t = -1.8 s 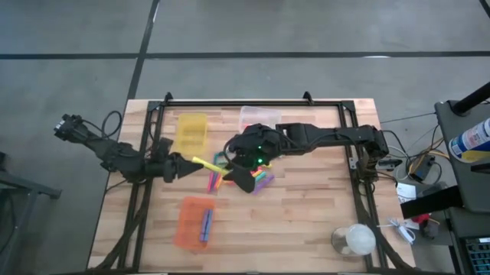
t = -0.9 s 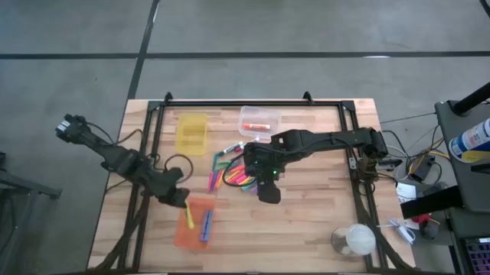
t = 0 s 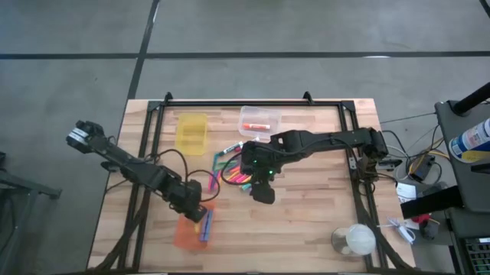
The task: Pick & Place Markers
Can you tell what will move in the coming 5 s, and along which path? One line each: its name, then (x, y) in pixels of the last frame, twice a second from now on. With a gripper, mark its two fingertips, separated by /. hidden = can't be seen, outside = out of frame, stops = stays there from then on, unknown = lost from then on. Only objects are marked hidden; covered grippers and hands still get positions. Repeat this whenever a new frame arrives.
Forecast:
yellow marker: (198, 219) (187, 222) stops
purple marker: (262, 183) (262, 183) (262, 183) (262, 183) (262, 183) (262, 183) (256, 180) (237, 175) (217, 165) (209, 154) (205, 153)
robot's left gripper: (192, 215)/(196, 218) (193, 210)/(199, 214) (201, 176)/(204, 180) (196, 165)/(197, 171) (196, 157)/(198, 163) (196, 153)/(199, 159) (197, 155)/(199, 160) (197, 154)/(199, 160) (198, 144)/(200, 152) stops
robot's right gripper: (251, 195)/(251, 184) (249, 188)/(250, 177) (258, 184)/(256, 173) (274, 185)/(270, 175) (274, 186)/(270, 177) (271, 187)/(269, 181) (270, 188)/(270, 185) (248, 190)/(248, 187) (224, 171)/(224, 168) (217, 161)/(217, 158) (213, 164)/(213, 161)

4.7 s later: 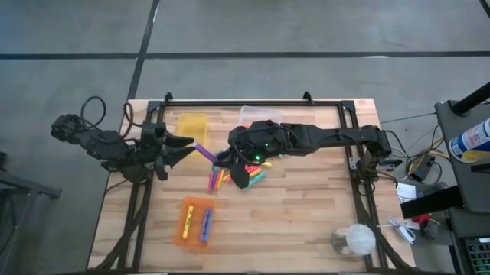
purple marker: (207, 154) (204, 153) (201, 152) (201, 151) (197, 158) (188, 183) (186, 209) (191, 223) stops
robot's left gripper: (199, 144)/(201, 152) (201, 145)/(202, 152) (203, 146)/(204, 152) (203, 146)/(203, 149) (198, 150)/(198, 152) (189, 175)/(190, 176) (190, 207)/(192, 208) (194, 219)/(197, 220) (195, 220)/(202, 223) (204, 199)/(210, 202) (206, 171)/(208, 175)
robot's right gripper: (214, 164)/(215, 161) (211, 164)/(212, 161) (208, 163)/(209, 160) (208, 162)/(209, 158) (215, 169)/(217, 161) (231, 174)/(235, 162) (246, 169)/(251, 157) (271, 170)/(272, 158) (276, 171)/(276, 158) (276, 174)/(275, 162) (268, 176)/(267, 165)

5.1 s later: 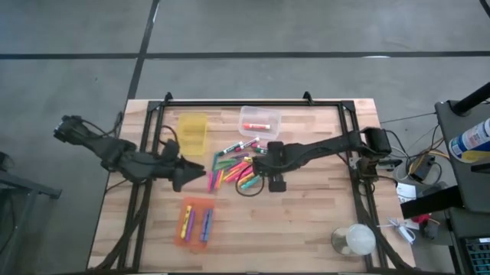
white marker with green cap: (266, 150) (266, 150) (266, 150) (266, 154) (264, 152) (259, 154) (226, 149) (216, 145) (206, 142) (203, 143) (202, 142)
robot's left gripper: (203, 167)/(205, 172) (196, 159)/(197, 164) (196, 154)/(197, 159) (195, 152)/(197, 156) (195, 152)/(197, 156) (195, 151)/(197, 156) (195, 147)/(198, 155) (196, 140)/(199, 149) (204, 138)/(206, 146) stops
robot's right gripper: (271, 172)/(270, 162) (270, 162)/(272, 152) (273, 159)/(275, 152) (276, 162)/(277, 156) (275, 161)/(277, 158) (263, 160)/(264, 158) (236, 159)/(237, 156) (221, 149)/(222, 145) (211, 150)/(212, 146) (209, 154)/(210, 150) (209, 154)/(210, 150)

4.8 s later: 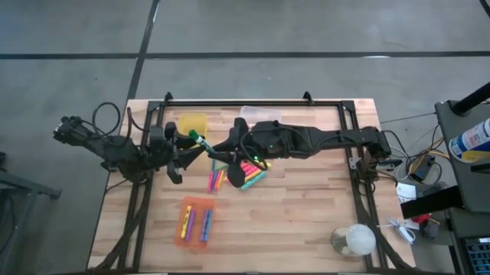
white marker with green cap: (202, 142) (202, 142) (202, 145) (202, 169) (198, 203) (193, 220) (198, 219) stops
robot's left gripper: (204, 137)/(205, 146) (205, 141)/(205, 145) (204, 144)/(204, 146) (205, 164)/(205, 165) (199, 210)/(201, 211) (193, 219)/(196, 220) (189, 222)/(196, 223) (202, 196)/(206, 197) (194, 152)/(195, 156) (186, 140)/(186, 147) (184, 135)/(184, 143)
robot's right gripper: (209, 154)/(210, 150) (209, 155)/(209, 151) (209, 160)/(210, 153) (234, 176)/(236, 162) (247, 174)/(247, 160) (255, 177)/(254, 163) (253, 178)/(252, 165) (250, 173)/(250, 160) (253, 166)/(255, 155) (264, 166)/(267, 156) (264, 163)/(266, 153)

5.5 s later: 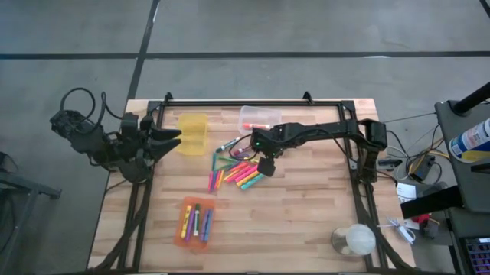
robot's left gripper: (181, 132)/(181, 140) (179, 117)/(181, 124) (183, 118)/(185, 124) (183, 111)/(187, 118) (184, 111)/(188, 118) (189, 121)/(193, 129) stops
robot's right gripper: (262, 163)/(265, 153) (261, 161)/(262, 151) (259, 160)/(259, 149) (257, 158)/(258, 148) (257, 159)/(258, 149) (254, 158)/(257, 148) (260, 164)/(261, 154) (264, 168)/(266, 158) (265, 169)/(267, 160) stops

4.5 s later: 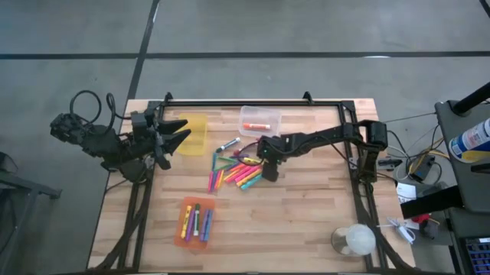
yellow highlighter: (258, 162) (257, 160) (250, 154) (241, 148) (223, 137) (207, 118) (199, 116) (198, 123) (198, 125) (198, 138) (198, 176)
robot's left gripper: (187, 122)/(190, 130) (187, 122)/(190, 130) (187, 122)/(191, 130) (187, 122)/(190, 130) (178, 116)/(180, 124) (178, 116)/(180, 125) (187, 120)/(190, 129) (196, 116)/(200, 124) (198, 121)/(200, 125) (198, 127)/(198, 129) (200, 165)/(202, 166)
robot's right gripper: (264, 166)/(265, 160) (264, 165)/(265, 163) (259, 160)/(260, 158) (248, 155)/(249, 153) (232, 147)/(233, 144) (218, 129)/(218, 126) (209, 130)/(209, 126) (209, 134)/(209, 131) (209, 137)/(209, 134) (215, 147)/(216, 138) (248, 160)/(250, 150)

